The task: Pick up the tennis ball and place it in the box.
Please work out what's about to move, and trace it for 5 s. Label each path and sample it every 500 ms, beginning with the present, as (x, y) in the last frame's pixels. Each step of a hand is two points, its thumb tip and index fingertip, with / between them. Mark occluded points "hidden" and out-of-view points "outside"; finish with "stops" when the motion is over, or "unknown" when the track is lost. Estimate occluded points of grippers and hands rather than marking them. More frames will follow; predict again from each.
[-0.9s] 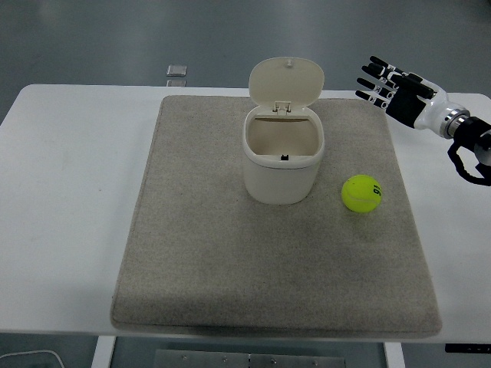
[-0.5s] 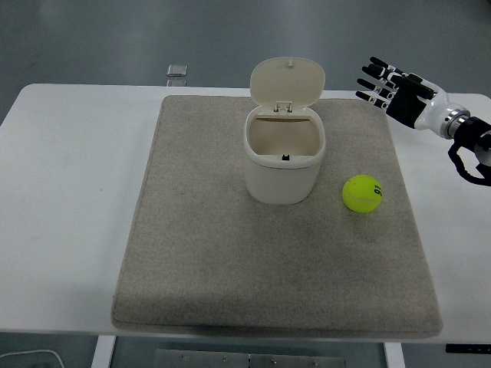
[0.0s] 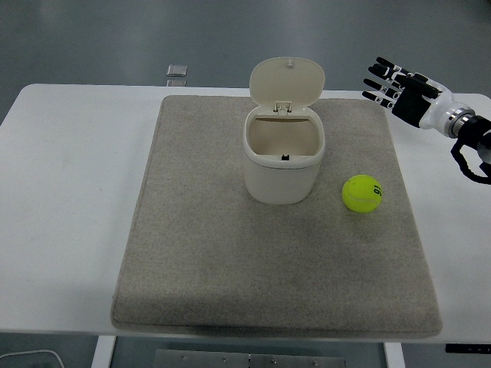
yellow tennis ball: (361, 193) (361, 193) (361, 193) (361, 193) (361, 193) (361, 193) (361, 193) (361, 193) (361, 192) (361, 188) (363, 165)
black and white robot hand: (397, 78)/(377, 59) (412, 62)/(398, 37) (393, 75)/(375, 42) (389, 108)/(379, 70) (388, 152)/(371, 106) (380, 189)/(354, 141) (375, 206)/(346, 160) (371, 214)/(343, 170) (367, 218)/(339, 175) (365, 210)/(340, 177) (367, 189)/(339, 154)

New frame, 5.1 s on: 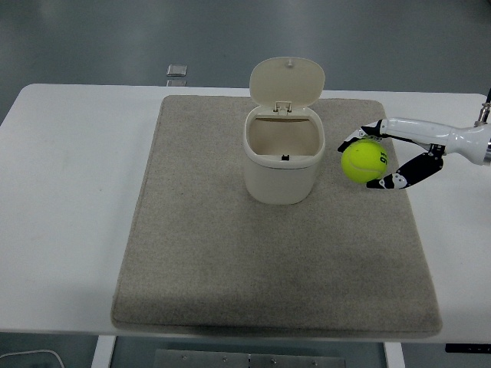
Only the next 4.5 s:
yellow tennis ball: (364, 161) (325, 132) (295, 123) (293, 126) (290, 135) (288, 147) (290, 151) stops
black and white robot hand: (367, 185)/(338, 149) (330, 159)/(296, 122) (299, 148)/(267, 112) (297, 151)/(266, 116) (300, 156)/(264, 112) (316, 150)/(281, 101) (341, 130)/(315, 81) (358, 101)/(350, 62) (385, 86)/(368, 54) (398, 87)/(375, 58)

